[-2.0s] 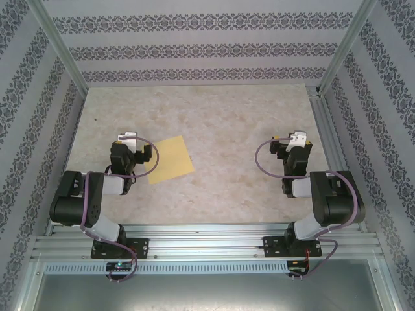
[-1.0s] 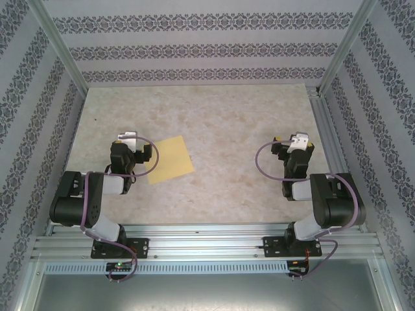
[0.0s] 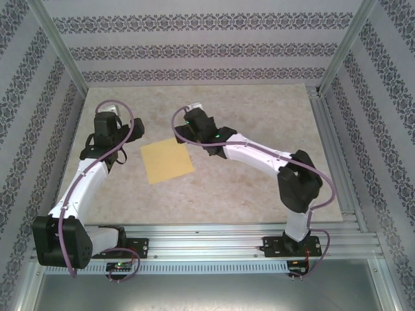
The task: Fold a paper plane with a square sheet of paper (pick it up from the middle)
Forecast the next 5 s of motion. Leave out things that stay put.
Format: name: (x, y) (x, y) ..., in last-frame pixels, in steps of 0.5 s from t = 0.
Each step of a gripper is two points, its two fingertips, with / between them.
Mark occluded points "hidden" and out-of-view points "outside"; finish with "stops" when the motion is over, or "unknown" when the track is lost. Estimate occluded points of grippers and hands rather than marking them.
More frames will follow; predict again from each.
yellow square paper sheet: (167, 159) (169, 161) (171, 163) (184, 169) (202, 177) stops
robot's left gripper: (115, 131)/(137, 124) (113, 141)/(135, 132) (113, 143)/(134, 133) (114, 143)/(136, 133) (117, 144)/(138, 135) (117, 145)/(138, 135) (118, 145)/(139, 135) stops
robot's right gripper: (180, 130)/(202, 124) (163, 158)/(181, 149) (172, 166)/(189, 156) (200, 175)/(218, 166) (210, 174)/(229, 165) (196, 180)/(213, 168) (195, 181)/(209, 170) (196, 180)/(209, 171) (196, 178)/(210, 168) (200, 182)/(216, 172) (201, 183)/(213, 176)

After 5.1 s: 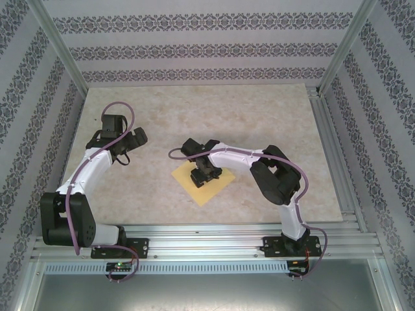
yellow square paper sheet: (203, 176) (201, 175) (199, 174) (196, 173) (190, 160) (196, 161) (197, 162) (198, 161) (201, 160) (203, 160) (205, 161)
robot's left gripper: (120, 147)/(141, 138) (122, 149)/(142, 139) (122, 149)/(142, 139) (124, 151)/(144, 141) (145, 160)/(161, 151) (173, 169)/(188, 162) (186, 165)/(193, 162) (188, 164)/(195, 161) (192, 159)/(197, 157) (197, 159)/(202, 157) (204, 154)/(204, 153)
robot's right gripper: (201, 183)/(212, 177) (201, 182)/(216, 173) (201, 181)/(214, 174) (197, 176)/(204, 174) (193, 161)/(196, 163) (199, 163)/(206, 166) (202, 164)/(211, 168) (202, 160)/(215, 161) (204, 160)/(216, 161) (205, 159)/(215, 161) (212, 158)/(222, 161)

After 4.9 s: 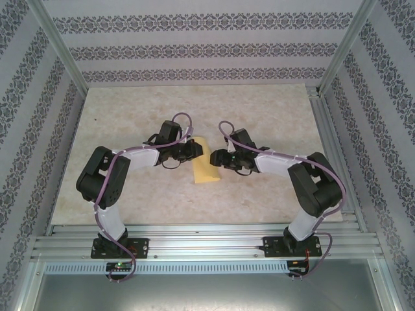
robot's left gripper: (203, 154)/(204, 153) (205, 152)/(206, 151) (201, 152)/(204, 151) (192, 156)/(202, 153) (193, 163)/(200, 161) (195, 161)/(197, 160) (197, 161)/(198, 160) (196, 162)/(199, 161) (190, 159)/(196, 157) (194, 156)/(197, 155) (197, 159)/(198, 159)
robot's right gripper: (211, 161)/(221, 164) (211, 161)/(221, 164) (209, 170)/(220, 171) (209, 168)/(220, 170) (208, 165)/(218, 169) (207, 162)/(217, 166) (205, 156)/(217, 157) (207, 159)/(218, 159) stops

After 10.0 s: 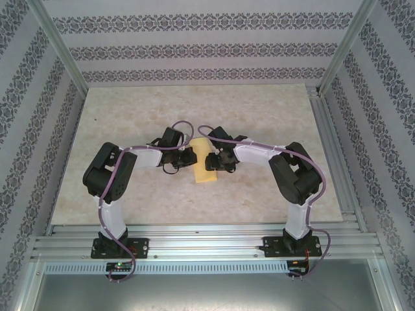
robot's right gripper: (209, 169)/(220, 169) (209, 169)/(220, 169) (209, 170)/(220, 169) (209, 170)/(220, 169) (209, 170)/(220, 169) (208, 170)/(220, 169) (206, 151)/(218, 152) (199, 160)/(204, 161) (203, 167)/(207, 168) (207, 172)/(211, 173) (211, 176)/(213, 177)

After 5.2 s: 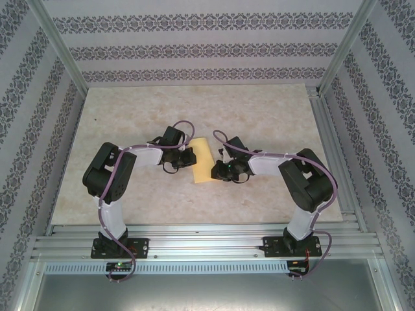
robot's right gripper: (212, 178)/(214, 178) (203, 154)/(205, 154) (206, 153)/(208, 154) (203, 143)/(205, 144) (206, 142)/(208, 143) (204, 138)/(206, 139) (203, 156)/(206, 157) (206, 158)/(208, 159) (208, 168)/(210, 169) (207, 176)/(209, 177) (211, 179)/(213, 180)

